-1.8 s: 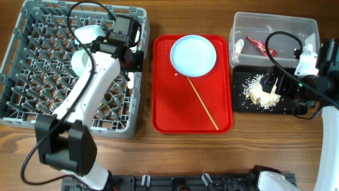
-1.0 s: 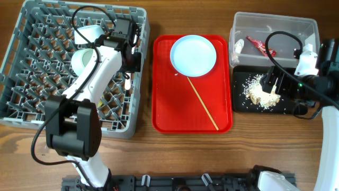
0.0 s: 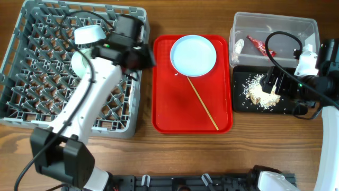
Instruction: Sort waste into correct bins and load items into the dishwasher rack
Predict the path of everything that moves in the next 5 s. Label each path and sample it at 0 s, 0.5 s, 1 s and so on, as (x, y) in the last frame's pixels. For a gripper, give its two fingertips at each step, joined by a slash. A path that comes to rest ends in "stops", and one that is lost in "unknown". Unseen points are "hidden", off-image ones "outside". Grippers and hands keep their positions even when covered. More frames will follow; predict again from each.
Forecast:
wooden chopstick: (202, 103) (202, 103) (202, 103) (200, 105) (197, 106) (186, 101) (165, 85) (131, 70) (128, 66) (133, 66) (133, 68)
robot's left gripper: (142, 64)/(156, 59) (190, 83)/(216, 80) (188, 99)/(209, 92) (186, 102)/(202, 99) (191, 103)/(194, 102) (191, 101)/(191, 101) (164, 75)/(164, 75) (121, 55)/(121, 55) (130, 60)/(130, 60) (126, 55)/(139, 57) (191, 53)/(204, 63)
robot's right gripper: (261, 81)/(290, 91) (267, 81)/(296, 93) (281, 80)/(309, 98) stops

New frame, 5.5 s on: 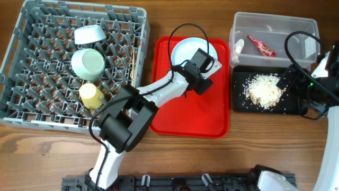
light blue plate: (194, 58) (189, 61) (163, 37) (138, 39) (136, 42) stops
robot's left gripper: (200, 75)/(208, 84) (206, 78)/(206, 78) (194, 40)/(194, 40) (144, 23)/(144, 23) (123, 27)/(140, 17) (82, 79)/(109, 67) (86, 102)/(113, 92) (84, 113)/(112, 105) stops
robot's right gripper: (281, 80)/(309, 98) (281, 80)/(309, 98) (281, 80)/(309, 98) (281, 80)/(309, 98) (281, 79)/(309, 97) (231, 62)/(257, 67) (246, 64)/(277, 67) (250, 84)/(281, 87) (253, 83)/(285, 86) (248, 93)/(279, 90) (241, 98)/(270, 95)

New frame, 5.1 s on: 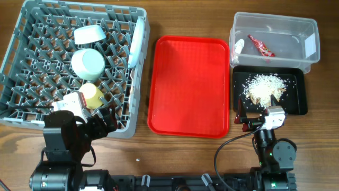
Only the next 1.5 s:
robot's left gripper: (85, 114)/(112, 106) (85, 115)/(112, 107) (88, 99)/(115, 99) (92, 101)/(118, 101)

